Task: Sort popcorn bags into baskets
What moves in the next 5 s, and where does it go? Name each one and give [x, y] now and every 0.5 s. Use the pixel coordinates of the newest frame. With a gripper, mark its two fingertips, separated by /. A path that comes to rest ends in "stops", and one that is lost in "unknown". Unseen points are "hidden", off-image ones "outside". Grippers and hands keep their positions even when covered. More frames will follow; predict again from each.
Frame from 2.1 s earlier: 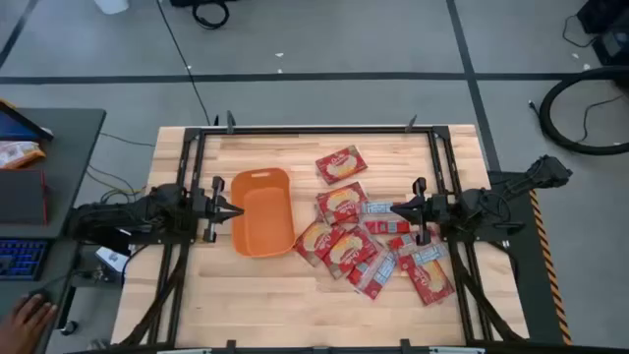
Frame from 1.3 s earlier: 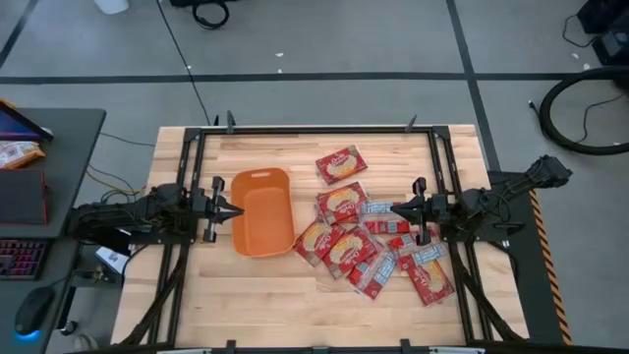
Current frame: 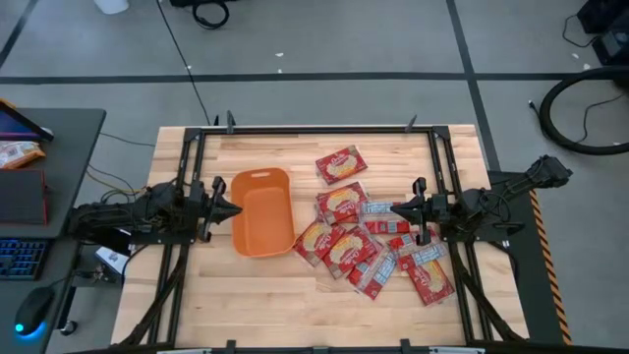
red popcorn bag: [342, 203] [342, 203] [342, 203] [342, 203] [342, 203] [342, 203] [342, 203] [342, 203] [341, 202] [325, 196] hidden
robot's left gripper: [242, 210]/[242, 212] [252, 203]/[252, 205] [280, 199]/[281, 201] [309, 202]/[309, 205] [327, 207]/[329, 217] [338, 209]/[341, 224] [341, 206]/[344, 221] [336, 210]/[339, 223] [337, 215]/[337, 216] [324, 195]/[325, 197] [297, 218]/[297, 219]
robot's right gripper: [390, 209]/[390, 208] [392, 204]/[392, 203] [395, 201]/[395, 200] [392, 193]/[392, 193] [387, 196]/[387, 195] stops

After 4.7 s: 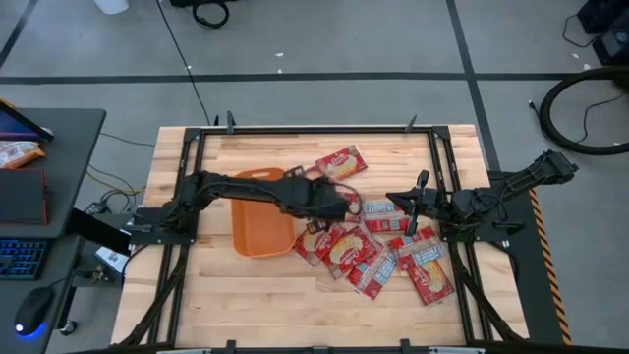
red popcorn bag: [314, 193] hidden hidden [255, 210] [262, 220] [266, 227] stops
robot's left gripper: [309, 199]/[310, 200] [295, 220]/[296, 221] [255, 208]/[257, 208] [259, 214]/[261, 214] [269, 213]/[279, 218] [314, 212]/[319, 221] [325, 210]/[329, 221] [344, 207]/[345, 219] [340, 211]/[340, 223] [337, 215]/[337, 216] [333, 194]/[333, 195]
robot's right gripper: [386, 194]/[386, 193] [386, 193]/[387, 192] [389, 183]/[389, 182] stops

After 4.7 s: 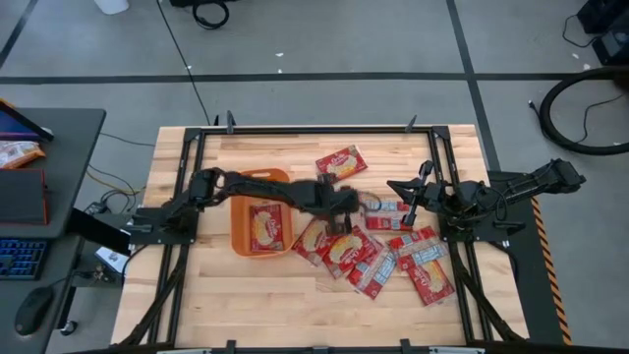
red popcorn bag: [337, 206] hidden hidden [263, 209] stops
red popcorn bag: [317, 238] [317, 238] [317, 238] [317, 238] [317, 238] [317, 238] [317, 238] [318, 237] [318, 237] [319, 232] [320, 222]
robot's left gripper: [340, 203]/[340, 204] [319, 201]/[319, 201] [289, 208]/[290, 209] [255, 208]/[256, 209] [278, 205]/[287, 209] [323, 225]/[330, 232] [326, 235]/[333, 244] [328, 239]/[334, 249] [325, 241]/[329, 250] [329, 246]/[329, 246] [334, 230]/[334, 230]

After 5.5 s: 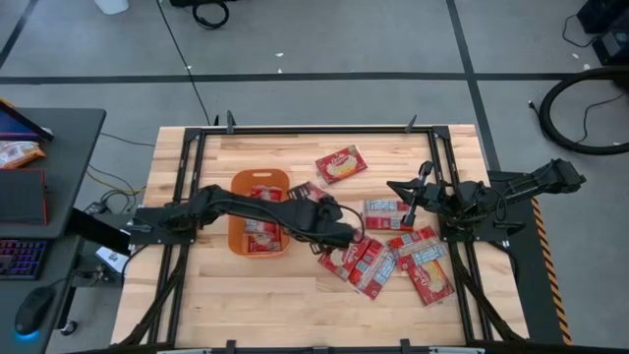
red popcorn bag: [314, 205] [293, 204] [269, 216] stops
robot's left gripper: [314, 213]/[314, 213] [297, 211]/[297, 211] [276, 213]/[276, 213] [276, 208]/[280, 210] [320, 197]/[324, 201] [333, 181]/[339, 190] [332, 179]/[336, 190] [333, 177]/[336, 187] [326, 177]/[328, 183] [328, 180]/[328, 180] [330, 187]/[330, 187]
robot's right gripper: [386, 183]/[386, 182] [386, 183]/[386, 182] [386, 182]/[387, 182] [386, 182]/[387, 182] [386, 182]/[387, 182] [386, 182]/[387, 181] [387, 182]/[387, 181] [386, 182]/[387, 181] [386, 182]/[386, 181] [386, 183]/[386, 182] [374, 191]/[375, 188]

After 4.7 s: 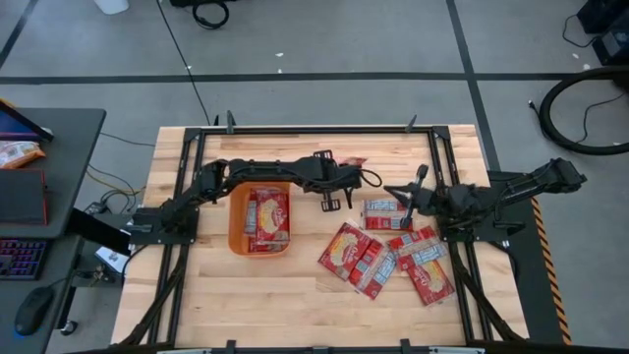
red popcorn bag: [342, 169] [344, 175] [347, 181] [347, 181] [346, 180] hidden hidden hidden [258, 205] stops
robot's left gripper: [331, 180]/[331, 180] [328, 191]/[328, 191] [334, 193]/[334, 204] [334, 195]/[333, 201] [333, 195]/[333, 196] [328, 188]/[328, 188] [319, 195]/[319, 195] [287, 193]/[287, 193] [265, 192]/[265, 192] [257, 198]/[257, 198] [286, 218]/[291, 227]
robot's right gripper: [382, 187]/[383, 187] [368, 192]/[370, 185] [367, 191]/[369, 183] [371, 196]/[373, 188] [371, 196]/[373, 188] [371, 196]/[373, 188] [371, 193]/[374, 185] [371, 192]/[373, 185] [370, 193]/[373, 185] [369, 193]/[372, 186] [367, 203]/[368, 195]

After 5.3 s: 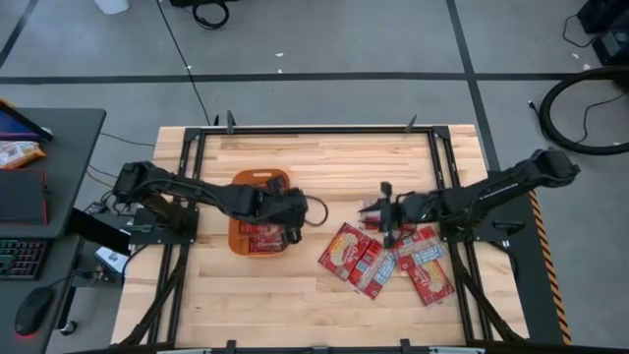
red and blue popcorn bag: [387, 215] [387, 215] [387, 215] [384, 214] [356, 212] [309, 206] [276, 209] [262, 210] stops
robot's left gripper: [299, 205]/[302, 215] [303, 209]/[304, 216] [295, 202]/[296, 210] [286, 202]/[286, 209] [278, 201]/[278, 208] [259, 205]/[258, 213] [250, 202]/[249, 209] stops
robot's right gripper: [358, 221]/[358, 212] [367, 229]/[367, 220] [386, 234]/[386, 220] [386, 227]/[386, 225] [355, 214]/[355, 213] [313, 215]/[313, 215] [278, 222]/[277, 222] [275, 202]/[270, 198] [321, 242]/[316, 233] [357, 265]/[350, 256] [356, 264]/[349, 255]

